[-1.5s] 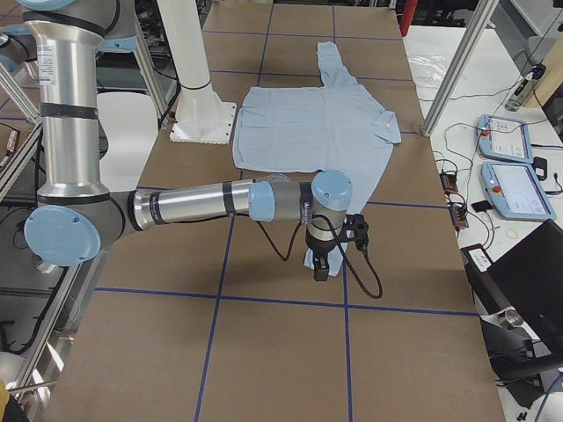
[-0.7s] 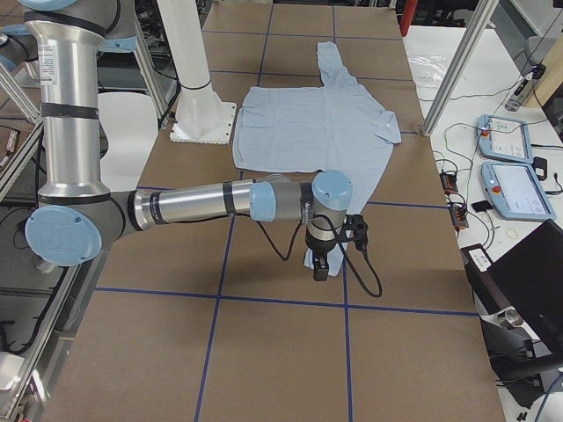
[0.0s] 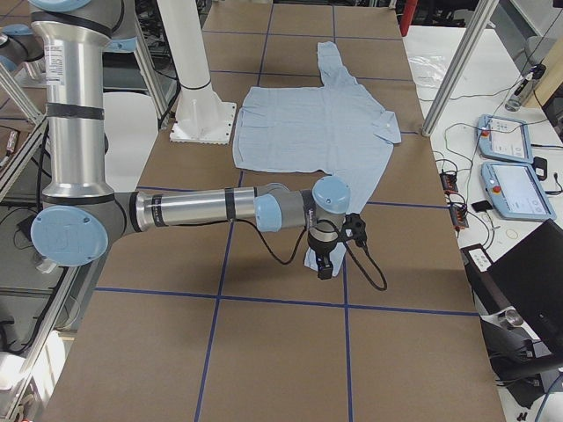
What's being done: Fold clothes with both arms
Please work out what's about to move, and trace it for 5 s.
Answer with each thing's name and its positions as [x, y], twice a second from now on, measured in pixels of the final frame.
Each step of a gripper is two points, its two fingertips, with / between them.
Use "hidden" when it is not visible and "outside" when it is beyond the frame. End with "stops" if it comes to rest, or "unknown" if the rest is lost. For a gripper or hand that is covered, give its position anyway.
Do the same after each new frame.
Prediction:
robot's right gripper: [315, 248]/[321, 275] [329, 241]/[332, 265] [336, 249]/[337, 271] [337, 258]/[337, 278] [335, 263]/[334, 282] [334, 265]/[333, 282] [335, 264]/[334, 278] [339, 260]/[339, 260] [339, 216]/[339, 216] [334, 151]/[334, 151] [344, 102]/[344, 103]

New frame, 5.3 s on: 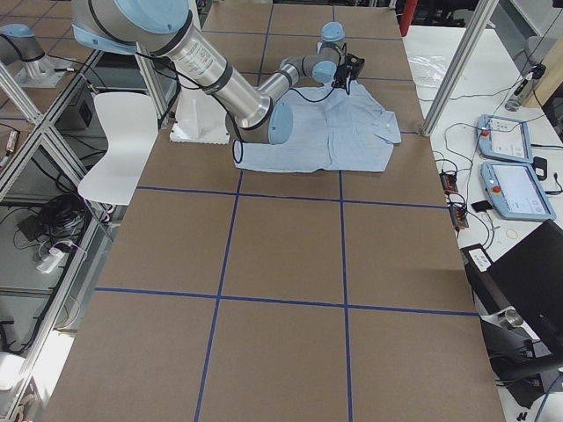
robot's left gripper: outside outside [330, 8]/[328, 13] [330, 31]/[328, 37] [329, 37]/[328, 42] [330, 41]/[328, 46] [329, 44]/[329, 47] [334, 46]/[334, 46] [340, 54]/[340, 54] [338, 81]/[338, 81] [340, 113]/[340, 113]
robot's right gripper: [344, 88]/[344, 88] [344, 81]/[339, 90] [346, 76]/[337, 92] [348, 86]/[338, 102] [349, 88]/[338, 104] [348, 88]/[338, 104] [348, 89]/[338, 106] [351, 103]/[339, 120] [361, 140]/[351, 160] [357, 176]/[350, 198] [353, 186]/[347, 208]

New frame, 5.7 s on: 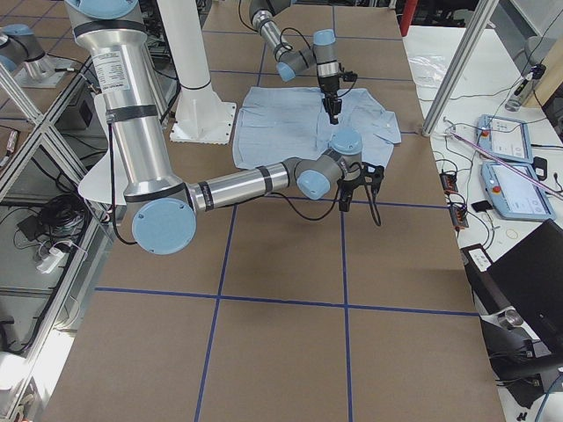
robot's left gripper: [333, 124]/[336, 125] [325, 111]/[331, 112] [313, 94]/[318, 94] [314, 93]/[318, 93] [313, 93]/[317, 94] [313, 93]/[317, 94] [313, 93]/[317, 94] [309, 91]/[313, 92] [280, 90]/[282, 93] [261, 90]/[264, 96] [255, 85]/[259, 92]
robot's right gripper: [352, 187]/[346, 209] [339, 170]/[332, 190] [295, 156]/[285, 173] [261, 158]/[250, 172] [247, 159]/[237, 171] [245, 160]/[237, 170] [246, 165]/[244, 166] [246, 162]/[246, 162] stops

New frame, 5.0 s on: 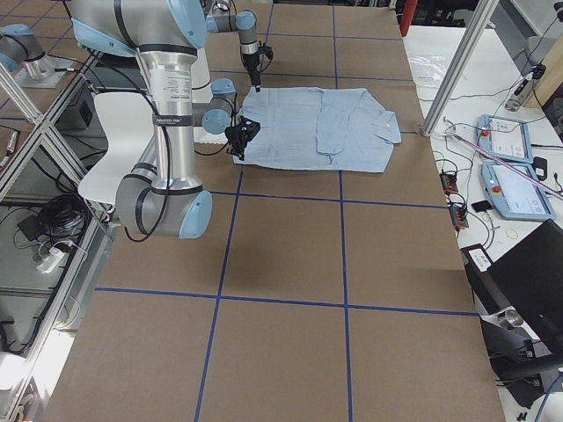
light blue shirt: [314, 129] [314, 129] [314, 129] [314, 129] [315, 127] [316, 125] [322, 125] [332, 128] [337, 129] [340, 129] [343, 130]
robot's left gripper: [255, 85]/[259, 92] [253, 86]/[257, 93] [254, 86]/[257, 93] [254, 89]/[255, 90] [249, 82]/[249, 82] [249, 73]/[249, 73] [279, 66]/[279, 66] [306, 65]/[306, 65] [324, 71]/[324, 71] [340, 76]/[340, 77] [351, 82]/[351, 82]
robot's right gripper: [243, 160]/[242, 160] [243, 159]/[243, 159] [242, 159]/[242, 159] [243, 159]/[242, 159] [243, 155]/[243, 155] [245, 140]/[245, 141] [268, 132]/[268, 132] [299, 133]/[299, 133] [322, 141]/[322, 142] [342, 151]/[342, 151] [358, 158]/[358, 158]

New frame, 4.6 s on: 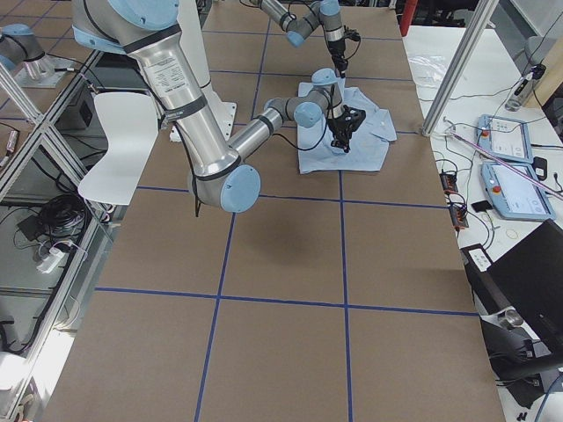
robot's left gripper: [343, 78]/[343, 78] [352, 82]/[352, 82] [355, 84]/[355, 84] [356, 85]/[356, 85] [359, 85]/[359, 85] [359, 85]/[360, 85] stops
robot's right gripper: [347, 152]/[347, 152] [361, 160]/[361, 160] [368, 165]/[368, 165] [371, 167]/[371, 167] [374, 167]/[374, 167] [377, 164]/[375, 167] [375, 152]/[366, 166] [341, 158]/[330, 174] [329, 159]/[317, 175] [322, 164]/[315, 174] [312, 165]/[312, 166]

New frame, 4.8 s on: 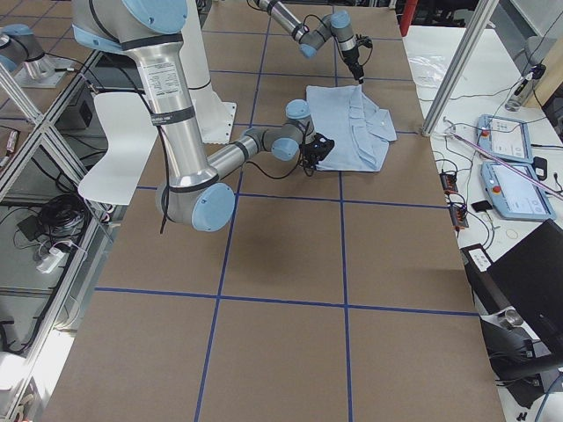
light blue shirt: [347, 130] [341, 133] [317, 142] [290, 148] [273, 150] [273, 150] [273, 150] [279, 147] [293, 139] [307, 132] [315, 127]
robot's left gripper: [358, 80]/[361, 84] [358, 80]/[362, 83] [353, 75]/[357, 78] [335, 72]/[338, 74] [310, 81]/[316, 82] [290, 98]/[298, 101] [286, 104]/[292, 107] [293, 106]/[294, 107] [317, 103]/[317, 103] [358, 100]/[358, 100] [365, 96]/[370, 98]
robot's right gripper: [317, 166]/[314, 169] [306, 164]/[306, 164] [259, 158]/[259, 158] [207, 144]/[206, 144] [213, 138]/[202, 147] [240, 134]/[224, 147] [244, 137]/[228, 149] [245, 137]/[229, 150] [246, 135]/[230, 148] [249, 132]/[233, 146] [263, 124]/[248, 138]

